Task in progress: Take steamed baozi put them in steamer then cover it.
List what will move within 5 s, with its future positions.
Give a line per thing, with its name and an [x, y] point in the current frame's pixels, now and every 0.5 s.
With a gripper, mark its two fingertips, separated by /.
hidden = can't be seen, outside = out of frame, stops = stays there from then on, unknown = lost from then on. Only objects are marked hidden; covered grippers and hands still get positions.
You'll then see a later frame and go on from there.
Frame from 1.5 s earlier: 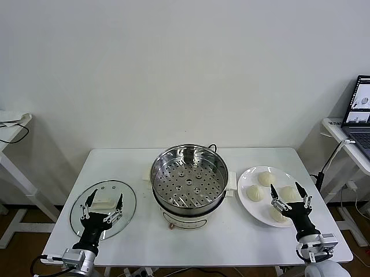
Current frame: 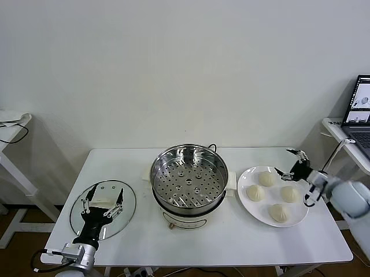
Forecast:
white baozi: [266, 179] [266, 179] [266, 179] [266, 179] [266, 179] [268, 176] [271, 169] [256, 150] [226, 145] [202, 153] [194, 160]
robot's left gripper: [96, 183]/[122, 187] [93, 183]/[120, 187] [93, 185]/[119, 189] [93, 187]/[119, 190] [93, 188]/[119, 191] [92, 188]/[118, 191] [92, 187]/[118, 190] [90, 188]/[116, 191] [83, 188]/[110, 191] [77, 188]/[105, 191] [76, 189]/[103, 191]
robot's right gripper: [282, 151]/[274, 170] [276, 161]/[278, 181] [273, 168]/[277, 186] [269, 168]/[273, 186] [267, 170]/[271, 186] [267, 170]/[270, 185] [270, 158]/[276, 173] [247, 139]/[261, 152] [208, 144]/[227, 150] [189, 156]/[208, 158] [186, 161]/[203, 163]

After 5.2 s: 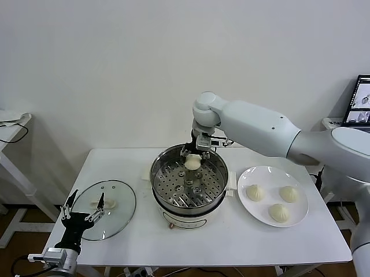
white baozi: [255, 193] [255, 193] [255, 193] [255, 193] [255, 193] [255, 193] [255, 193] [255, 193] [255, 193] [256, 192] [263, 185]
robot's left gripper: [76, 189]/[103, 191] [75, 190]/[102, 193] [74, 190]/[102, 193] [77, 189]/[105, 192] [81, 188]/[109, 191] [83, 189]/[110, 192] [84, 190]/[111, 193] stops
robot's right gripper: [185, 162]/[202, 164] [182, 162]/[202, 166] [185, 154]/[206, 159] [225, 146]/[244, 162] [260, 163]/[271, 184] [267, 174]/[273, 194] [261, 180]/[265, 199] [255, 181]/[258, 199] [256, 183]/[259, 200] [257, 186]/[259, 200] [265, 176]/[268, 191]

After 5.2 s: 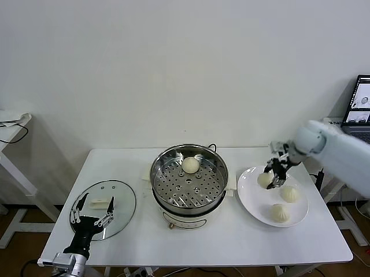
white baozi: [267, 180] [254, 167] [221, 164] [187, 167] [173, 172] [169, 177] stops
robot's left gripper: [86, 192]/[113, 196] [85, 191]/[113, 195] [81, 189]/[109, 193] [79, 189]/[106, 192] [75, 191]/[103, 194] [75, 190]/[103, 193] [76, 191]/[104, 194] [78, 192]/[105, 195] [80, 192]/[107, 195] stops
robot's right gripper: [267, 169]/[270, 185] [249, 158]/[254, 175] [214, 156]/[218, 173] [185, 160]/[188, 176] [172, 165]/[175, 180] [169, 166]/[173, 185] [193, 156]/[199, 175] [251, 166]/[259, 187] [277, 186]/[286, 207] [281, 198]/[290, 218] [281, 200]/[288, 220]

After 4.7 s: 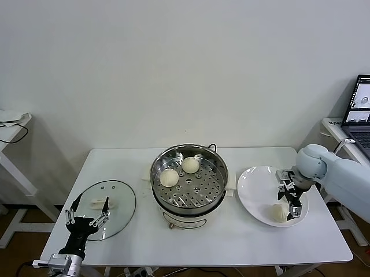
white baozi: [279, 212] [279, 212] [279, 212] [280, 211] [281, 190] [258, 178] [228, 170] [199, 162] [188, 176] [187, 187] [187, 196]
robot's left gripper: [80, 193]/[108, 196] [81, 193]/[108, 196] [81, 194]/[108, 197] [82, 193]/[109, 196] [81, 192]/[109, 195] [81, 190]/[108, 194] [77, 191]/[105, 194] [74, 191]/[102, 194] stops
robot's right gripper: [281, 199]/[289, 219] [280, 201]/[288, 221] [279, 203]/[285, 221] [280, 202]/[285, 219] [282, 181]/[289, 199] [259, 151]/[272, 167] [216, 141]/[235, 151] [186, 155]/[206, 159] [180, 176]/[200, 177] [178, 190]/[199, 191] [178, 195]/[199, 195]

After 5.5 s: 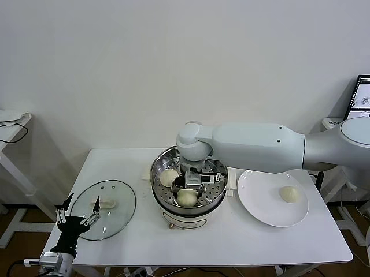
white baozi: [289, 194] [289, 194] [289, 194] [289, 194] [289, 194] [289, 194] [289, 194] [289, 194] [280, 184] [268, 172] [255, 161]
robot's left gripper: [71, 192]/[99, 195] [71, 192]/[99, 195] [75, 191]/[103, 195] [80, 190]/[107, 194] [80, 191]/[108, 195] [79, 191]/[107, 195] [79, 191]/[107, 195] [79, 191]/[107, 194] [79, 190]/[107, 193] [80, 188]/[108, 192] [78, 185]/[106, 188]
robot's right gripper: [177, 196]/[200, 197] [190, 177]/[214, 183] [245, 160]/[263, 178] [285, 173]/[295, 193] [296, 179]/[303, 198] [293, 181]/[299, 200] [289, 183]/[294, 202] [289, 186]/[293, 201] [291, 184]/[295, 199] [283, 164]/[287, 180] [252, 151]/[256, 169]

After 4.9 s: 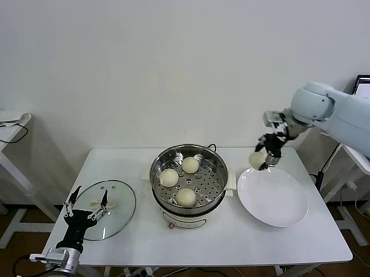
white baozi: [258, 160] [233, 165] [208, 169] [205, 175] [207, 179] [207, 181] stops
robot's left gripper: [79, 185]/[107, 189] [75, 183]/[103, 186] [72, 184]/[100, 187] [71, 184]/[99, 187] [70, 185]/[98, 188] [71, 185]/[99, 188] [74, 185]/[102, 188] [79, 179]/[107, 184] [77, 174]/[106, 179] [79, 172]/[107, 178] [82, 175]/[110, 182]
robot's right gripper: [256, 152]/[261, 169] [222, 154]/[227, 171] [203, 161]/[208, 178] [205, 168]/[210, 184] [207, 172]/[212, 187] [206, 169]/[211, 188] [214, 155]/[219, 175] [227, 134]/[223, 155] [264, 102]/[243, 114] [298, 137]/[273, 139] [294, 163]/[269, 162]

